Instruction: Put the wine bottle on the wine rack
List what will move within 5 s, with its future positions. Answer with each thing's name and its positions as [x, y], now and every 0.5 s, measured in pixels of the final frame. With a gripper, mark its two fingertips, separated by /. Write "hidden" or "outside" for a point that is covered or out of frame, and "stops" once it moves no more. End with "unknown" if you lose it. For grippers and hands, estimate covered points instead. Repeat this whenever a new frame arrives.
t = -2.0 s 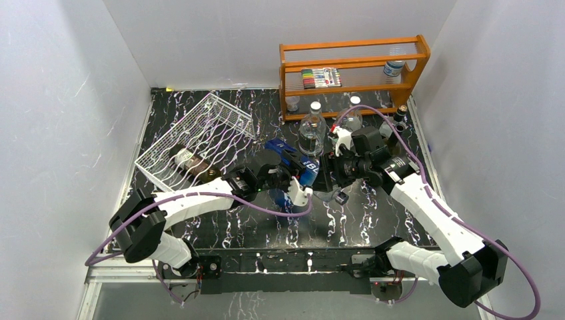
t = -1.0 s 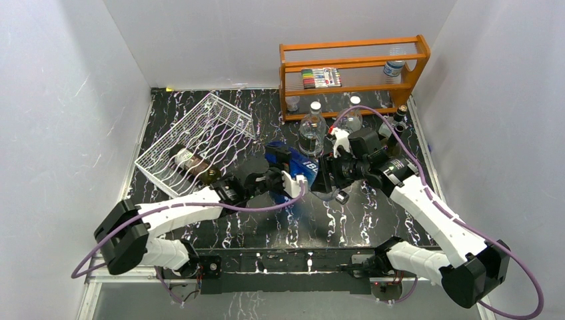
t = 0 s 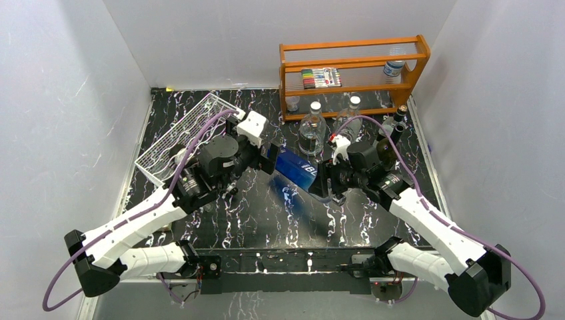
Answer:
blue square glass bottle: [302, 172] [278, 176] [264, 175] [257, 172] [244, 171] [226, 162] [221, 159] [220, 157] stops
robot's left gripper: [252, 132]/[280, 148] [222, 120]/[250, 124] [212, 117]/[240, 118] [211, 116]/[239, 118] [212, 117]/[240, 119] [213, 118]/[240, 120] [211, 118]/[239, 119] [211, 118]/[239, 120] [209, 118]/[237, 120] [206, 118]/[234, 121] [197, 115]/[227, 119]
robot's right gripper: [309, 188]/[323, 183] [288, 191]/[301, 183] [277, 189]/[289, 181] [270, 186]/[281, 177] [260, 183]/[271, 175] [244, 177]/[254, 169] [231, 170]/[241, 163] [228, 167]/[238, 161] [225, 162]/[238, 154] [226, 151]/[241, 141] [258, 139]/[278, 129]

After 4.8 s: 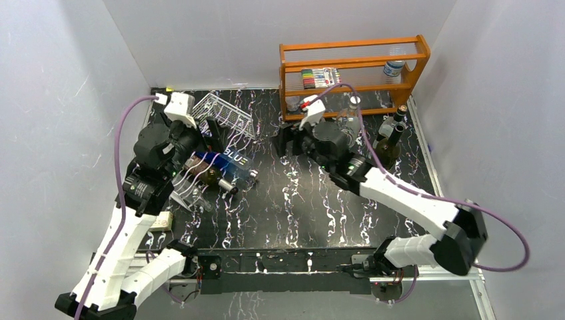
dark green wine bottle with cream label: [385, 153] [385, 153] [381, 160] [380, 161] [380, 161] [372, 161] [335, 171] [317, 183] [311, 190] stops
robot's left gripper: [200, 120]/[229, 126] [212, 142]/[238, 148] [214, 144]/[239, 150] [214, 146]/[239, 152] [215, 147]/[240, 153] [215, 144]/[241, 153] [236, 144]/[255, 154] [273, 170]/[288, 186] [288, 190]/[301, 206] [296, 190]/[308, 206] [302, 191]/[311, 207]
robot's right gripper: [272, 137]/[294, 128] [327, 125]/[356, 123] [382, 104]/[414, 113] [396, 113]/[424, 123] [395, 131]/[404, 134] [379, 132]/[389, 134] [343, 143]/[351, 143] [333, 154]/[340, 154] [328, 159]/[334, 158] [326, 157]/[332, 156] [324, 153]/[328, 152]

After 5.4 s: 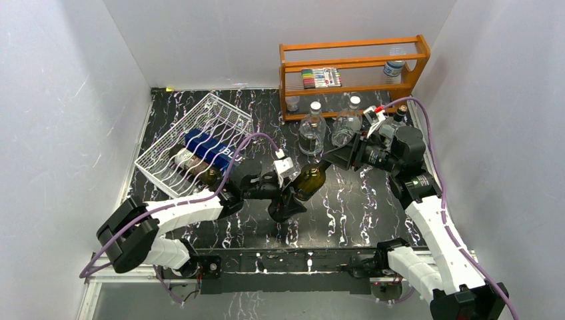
dark green wine bottle with cream label: [305, 186] [294, 181] [292, 174] [292, 171] [292, 167] [293, 167] [298, 162] [299, 159] [287, 161] [271, 159] [264, 154]
robot's left gripper: [300, 192]/[306, 209] [286, 173]/[292, 195] [278, 158]/[274, 179] [286, 149]/[279, 169] [286, 150]/[279, 169] [284, 151]/[277, 170] [286, 138]/[281, 163] [253, 123]/[272, 147] [229, 136]/[258, 145] stops
robot's right gripper: [323, 154]/[327, 152] [321, 155]/[332, 151] [319, 163]/[331, 155] [306, 192]/[318, 183] [302, 198]/[311, 192] [304, 199]/[309, 195] [317, 193]/[324, 189] [313, 195]/[320, 191] [299, 194]/[306, 190] [282, 184]/[289, 180] [280, 180]/[286, 176]

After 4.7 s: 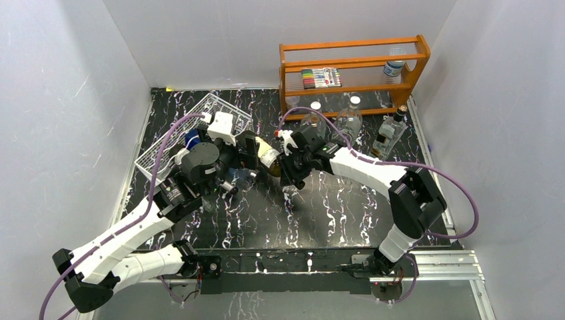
dark green wine bottle with cream label: [267, 156] [261, 151] [251, 145] [239, 138] [231, 133] stops
robot's left gripper: [228, 135]/[258, 142] [226, 136]/[256, 143] [220, 135]/[251, 142] [218, 121]/[250, 129] [218, 124]/[251, 132] [218, 124]/[251, 132] [218, 126]/[250, 134] [217, 127]/[249, 135] [219, 142]/[249, 150] [231, 158]/[259, 167] [237, 164]/[264, 169]
robot's right gripper: [281, 183]/[288, 179] [279, 180]/[286, 175] [271, 172]/[277, 168] [258, 163]/[264, 159] [251, 157]/[256, 153] [249, 156]/[254, 151] [242, 151]/[255, 141] [252, 142]/[267, 132] [287, 131]/[307, 122] [337, 129]/[362, 130] [383, 106]/[408, 116]

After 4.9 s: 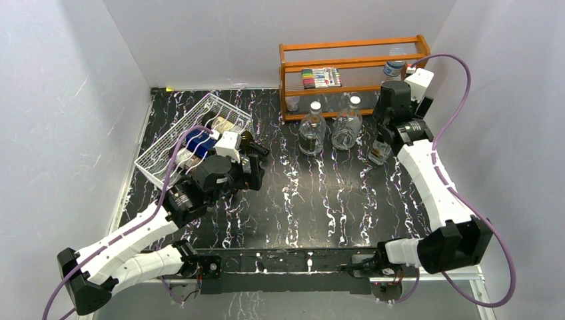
clear square bottle with black and gold label: [386, 139] [384, 140] [375, 144] [355, 155] [320, 173] [306, 179] [305, 181] [304, 182] [302, 182] [299, 180] [297, 173]
robot's left gripper: [237, 165]/[264, 170] [238, 165]/[265, 170] [240, 166]/[266, 171] [245, 163]/[270, 170] [258, 167]/[281, 176] [284, 170]/[301, 189] [296, 168]/[310, 188] [300, 174]/[312, 193] [300, 188]/[306, 203] [295, 186]/[301, 200] [286, 167]/[291, 184]
robot's right gripper: [390, 106]/[414, 116] [398, 112]/[408, 116] [392, 114]/[402, 117] [365, 129]/[375, 130] [337, 145]/[344, 145] [328, 151]/[334, 151] [326, 154]/[332, 154] [326, 154]/[331, 154] [325, 155]/[330, 155] [323, 155]/[328, 155] [321, 152]/[331, 151]

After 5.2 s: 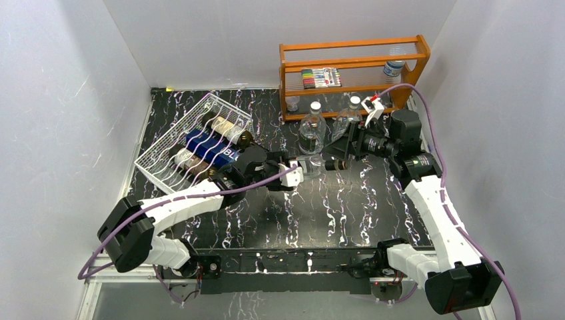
clear square bottle with black and gold label: [298, 167] [297, 161] [296, 155] [295, 156] [295, 157] [295, 161] [298, 163] [296, 164] [285, 153] [257, 143] [230, 118]
robot's left gripper: [287, 158]/[290, 175] [286, 137]/[287, 153] [288, 137]/[286, 152] [289, 140]/[286, 154] [286, 144]/[283, 159] [285, 142]/[283, 165] [276, 143]/[280, 171] [247, 143]/[271, 162] [225, 147]/[253, 158] [200, 138]/[231, 146] [196, 138]/[228, 146]
robot's right gripper: [323, 148]/[334, 145] [320, 168]/[333, 163] [312, 182]/[326, 175] [308, 186]/[320, 179] [310, 189]/[316, 185] [311, 191]/[318, 186] [317, 195]/[324, 191] [316, 195]/[322, 191] [301, 182]/[307, 178] [266, 161]/[272, 157] [249, 143]/[255, 138]

